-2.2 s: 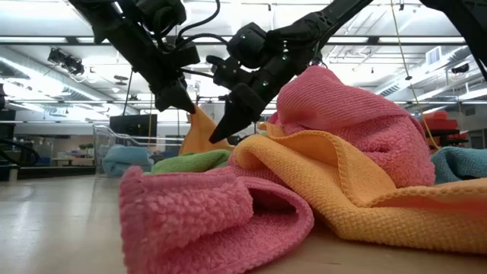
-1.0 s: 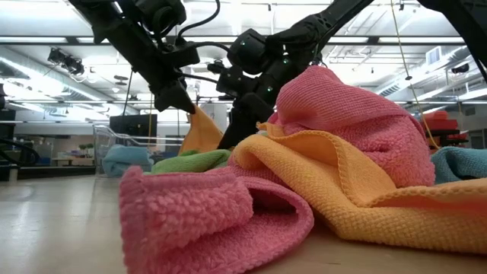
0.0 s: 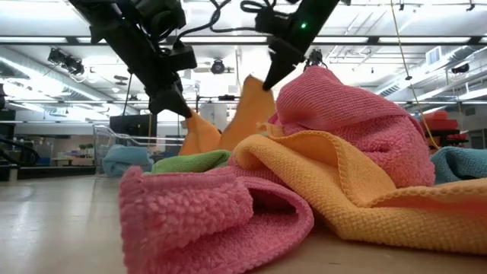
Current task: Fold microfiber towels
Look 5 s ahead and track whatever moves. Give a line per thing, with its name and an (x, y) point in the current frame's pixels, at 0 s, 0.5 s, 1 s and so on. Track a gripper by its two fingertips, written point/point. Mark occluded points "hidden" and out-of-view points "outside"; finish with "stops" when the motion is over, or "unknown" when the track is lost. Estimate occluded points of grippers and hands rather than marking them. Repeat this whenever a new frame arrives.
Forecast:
orange microfiber towel: (232, 133) (237, 118) (239, 80) (224, 53) (258, 85) (282, 113) (283, 128) (272, 139) (263, 140) (244, 143) (235, 141)
robot's left gripper: (190, 115)/(190, 116) (192, 74)/(192, 74) (178, 11)/(178, 11) outside (218, 11)/(218, 11) (239, 36)/(239, 36) (259, 56)/(259, 56) (243, 95)/(243, 95) (222, 106)/(220, 105) (197, 111)/(196, 110) (191, 107)/(190, 106)
robot's right gripper: (266, 87)/(267, 87) (282, 30)/(283, 31) outside outside (319, 13)/(319, 13) (328, 46)/(328, 45) (309, 64)/(310, 64) (339, 117)/(337, 117) (366, 123)/(361, 124) (319, 94)/(317, 94) (325, 140)/(324, 139)

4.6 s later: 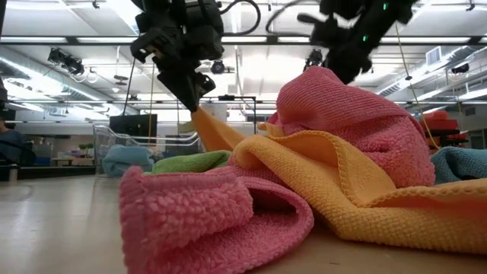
robot's left gripper: (195, 111)/(194, 110) (192, 106)/(190, 104) (194, 105)/(192, 104) (196, 104)/(195, 103) (197, 103)/(197, 103) stops
robot's right gripper: (314, 103)/(312, 103) (322, 150)/(322, 148) (309, 162)/(308, 160) (317, 168)/(311, 163) (308, 168)/(301, 162) (301, 160)/(299, 157) (297, 155)/(295, 155) (299, 165)/(298, 164) (308, 168)/(307, 168) (310, 169)/(309, 169) (323, 156)/(323, 156)

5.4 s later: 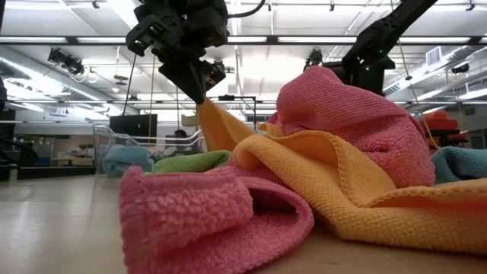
orange microfiber towel: (235, 140) (251, 143) (257, 155) hidden hidden hidden hidden hidden hidden hidden (245, 155)
robot's left gripper: (203, 103)/(201, 102) (231, 103)/(231, 103) (231, 144)/(231, 144) (233, 144)/(230, 144) (260, 114)/(258, 116) (254, 140)/(252, 142) (231, 144)/(230, 145) (203, 131)/(202, 131) (193, 120)/(192, 120) stops
robot's right gripper: (362, 161)/(361, 161) (370, 152)/(370, 151) (369, 146)/(369, 146) (375, 151)/(374, 145) (327, 143)/(329, 142) (291, 148)/(294, 148) (265, 158)/(268, 158) (262, 170)/(265, 169) (260, 176)/(260, 176) (239, 141)/(239, 141) (230, 132)/(231, 132)

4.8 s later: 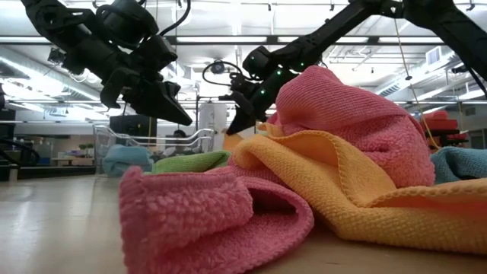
robot's left gripper: (191, 122)/(190, 123) (191, 122)/(190, 122) (190, 123)/(189, 123) (188, 125)/(187, 125) (187, 127)/(186, 127) (187, 127)/(186, 127) (186, 127)/(186, 128) (185, 129)/(184, 129) stops
robot's right gripper: (228, 131)/(228, 131) (228, 140)/(229, 141) (230, 146)/(234, 148) (214, 148)/(216, 149) (211, 165)/(211, 164) (213, 172)/(213, 167) (214, 170)/(214, 169) (216, 156)/(217, 156) (211, 154)/(212, 153) (205, 167)/(207, 165) (211, 172)/(212, 169)

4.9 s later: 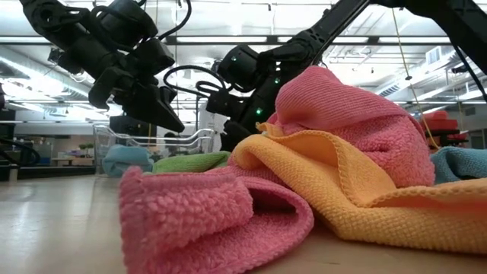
robot's left gripper: (183, 129)/(182, 129) (182, 130)/(181, 130) (182, 131)/(181, 131) (182, 130)/(181, 130) (200, 149)/(200, 149) (207, 178)/(207, 179) (207, 178)/(207, 178) (203, 158)/(203, 159) (213, 149)/(211, 151) (206, 158)/(204, 161) (202, 162)/(200, 164)
robot's right gripper: (211, 171)/(212, 169) (209, 181)/(209, 180) (212, 170)/(213, 170) (215, 146)/(215, 146) (213, 148)/(214, 149) (216, 145)/(217, 145) (230, 116)/(230, 117) (261, 100)/(262, 101) (250, 119)/(250, 119) (224, 151)/(226, 149) (229, 150)/(231, 147)

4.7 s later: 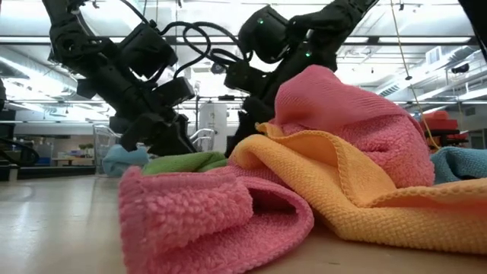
robot's left gripper: (202, 163)/(199, 165) (202, 162)/(200, 164) (202, 162)/(200, 164) (202, 162)/(200, 164) (208, 154)/(207, 155) (211, 146)/(211, 150) (209, 149)/(208, 153) (208, 151)/(207, 155) (213, 141)/(212, 145) (219, 132)/(218, 137) (220, 131)/(219, 135)
robot's right gripper: (227, 155)/(230, 151) (230, 146)/(233, 144) (235, 148)/(237, 147) (237, 150)/(238, 150) (237, 136)/(238, 136) (237, 129)/(237, 129) (227, 148)/(229, 146) (232, 151)/(233, 150) (233, 135)/(234, 134) (241, 129)/(242, 128) (237, 151)/(239, 147)

